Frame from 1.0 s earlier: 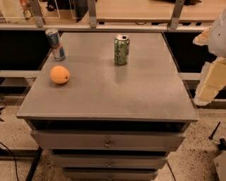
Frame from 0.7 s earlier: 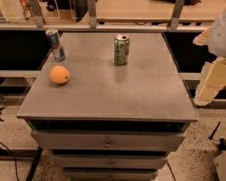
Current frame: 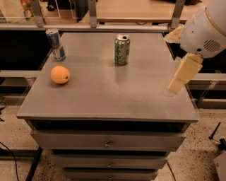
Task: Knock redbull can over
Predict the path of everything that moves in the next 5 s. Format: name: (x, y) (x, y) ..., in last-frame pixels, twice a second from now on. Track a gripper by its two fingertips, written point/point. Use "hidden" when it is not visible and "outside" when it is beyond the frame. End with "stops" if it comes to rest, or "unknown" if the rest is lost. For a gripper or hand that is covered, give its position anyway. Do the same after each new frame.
white robot gripper with yellow fingers: (169, 94)/(165, 39) (137, 87)/(137, 34) (109, 82)/(111, 31) (103, 79)/(109, 29) (89, 74)/(101, 29) (76, 66)/(89, 28) (65, 59)/(78, 28) (56, 57)/(71, 30) (47, 54)/(63, 31) (43, 51)/(56, 31) (41, 47)/(51, 33)

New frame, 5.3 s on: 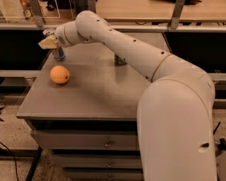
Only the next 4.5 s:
blue and silver Red Bull can: (54, 45) (58, 45) (65, 40) (70, 34) (69, 37) (74, 45) (78, 48) (78, 48) (76, 53) (75, 58)
white robot gripper with yellow fingers: (40, 45)/(47, 35) (46, 43)/(51, 35) (54, 38)/(59, 31) (59, 34)/(63, 27) (58, 39)/(62, 31) (64, 48)/(67, 39) (69, 52)/(71, 43) (68, 53)/(70, 44) (65, 57)/(69, 43) (62, 62)/(67, 42)

